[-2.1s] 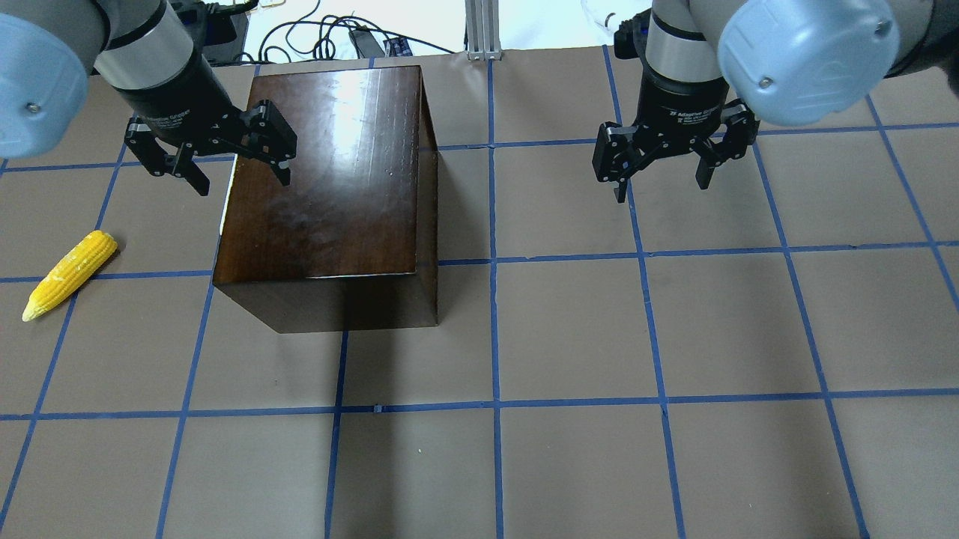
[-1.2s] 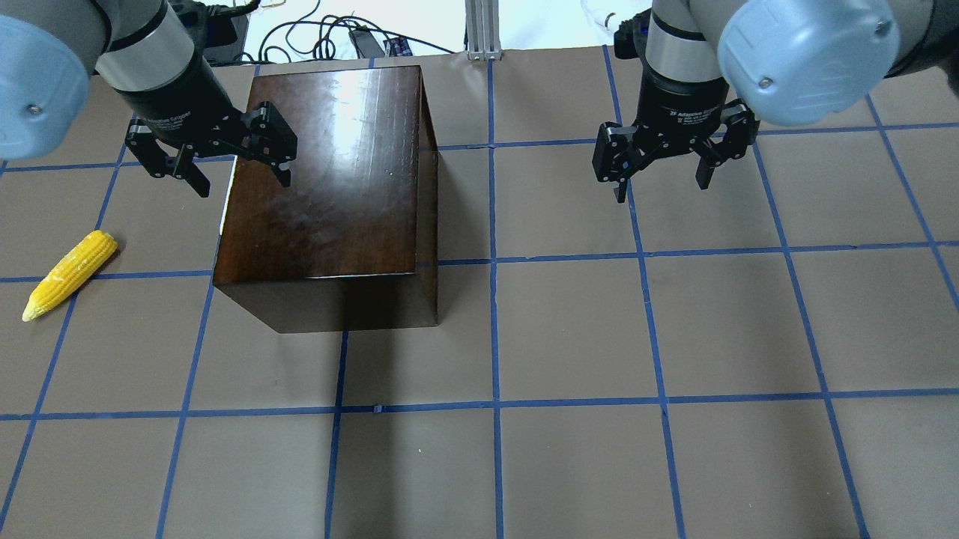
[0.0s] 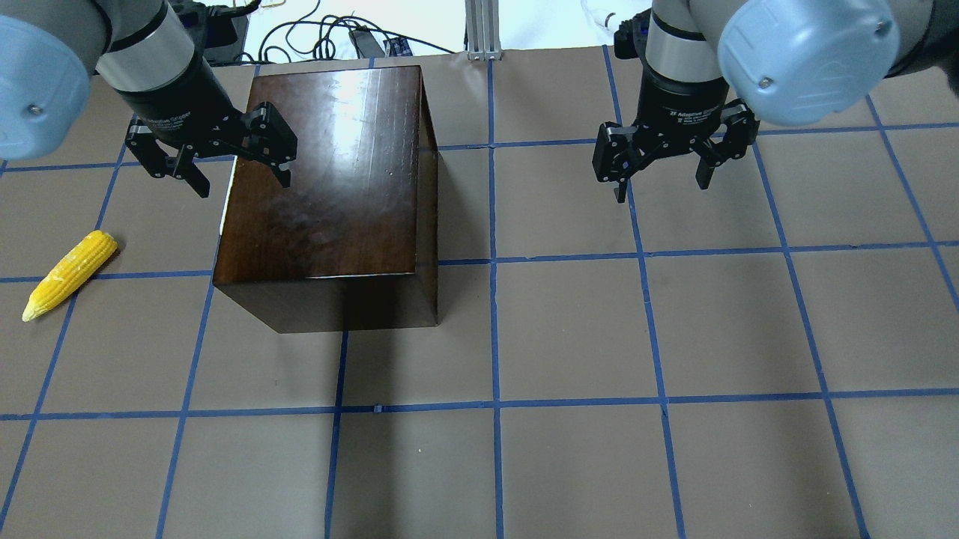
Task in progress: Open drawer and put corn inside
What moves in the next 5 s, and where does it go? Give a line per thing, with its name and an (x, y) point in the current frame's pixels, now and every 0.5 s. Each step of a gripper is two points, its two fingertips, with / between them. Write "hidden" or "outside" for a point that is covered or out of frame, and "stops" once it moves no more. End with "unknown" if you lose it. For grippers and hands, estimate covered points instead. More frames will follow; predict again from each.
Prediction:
robot's left gripper: (212, 191)/(286, 181) (211, 191)/(285, 181) (205, 181)/(278, 170) (164, 153)/(235, 137) (120, 140)/(187, 122) (115, 147)/(173, 132) (143, 168)/(193, 157) (179, 185)/(222, 172) (201, 201)/(241, 186) (208, 207)/(247, 193) (208, 209)/(246, 195)

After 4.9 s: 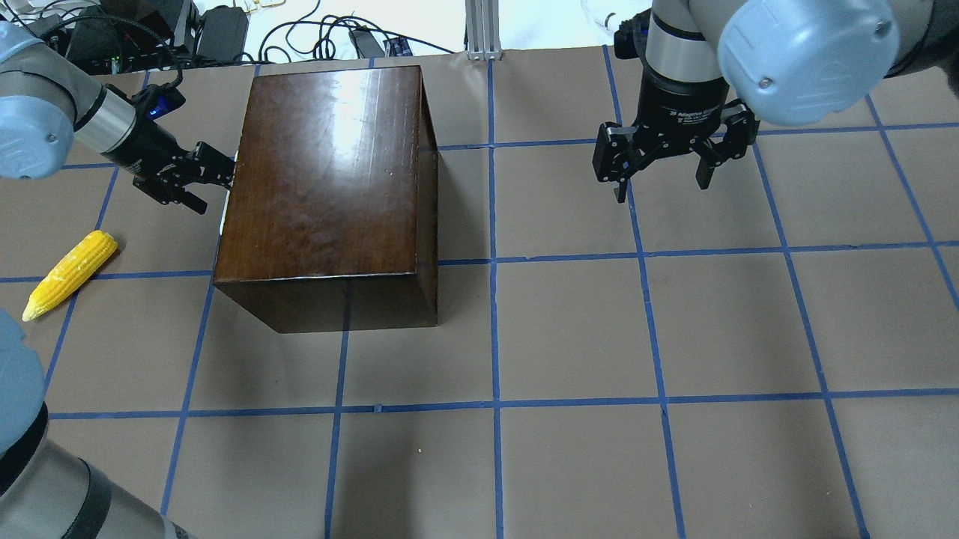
wooden drawer: (310, 196) (305, 196) (288, 198) (271, 199) (261, 200) (252, 200) (245, 201) (239, 202) stops
robot's left gripper: (208, 209)/(247, 195) (201, 209)/(239, 195) (180, 212)/(219, 196) (163, 215)/(202, 199) (144, 215)/(183, 198) (139, 215)/(179, 198) (136, 215)/(176, 198) (129, 217)/(169, 200) (118, 213)/(158, 195) (71, 180)/(117, 169) (31, 189)/(75, 200)

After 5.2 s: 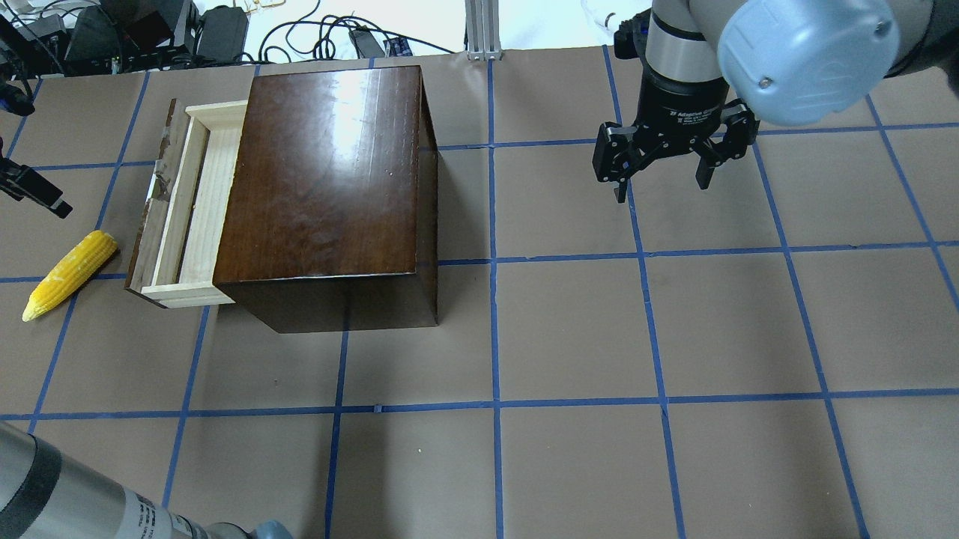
yellow corn cob: (70, 275) (70, 275) (70, 275) (70, 275) (67, 272) (51, 241) (30, 194) (47, 151) (124, 133) (171, 149) (194, 167)
robot's left gripper: (25, 198)/(66, 214) (29, 236)/(61, 261) (48, 254)/(78, 281) (59, 259)/(86, 283) (67, 264)/(80, 276) (46, 244)/(60, 254) (25, 193)/(38, 199) (46, 143)/(59, 146) (122, 127)/(137, 126) (176, 148)/(190, 145) (192, 166)/(205, 163)

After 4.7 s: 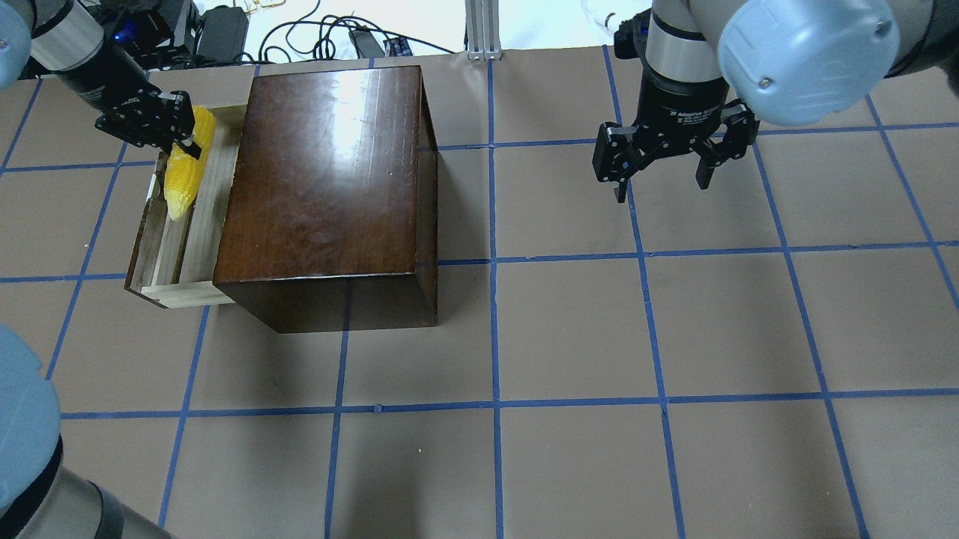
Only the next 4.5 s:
yellow corn cob: (187, 160) (199, 171) (208, 178) (216, 185) stops
robot's left gripper: (185, 159)/(198, 156) (197, 168)/(210, 166) (212, 170)/(225, 167) (208, 179)/(234, 173) (183, 170)/(231, 158) (150, 146)/(206, 138) (171, 128)/(235, 118) (221, 152)/(288, 142) (227, 166)/(296, 157) (220, 177)/(290, 170)

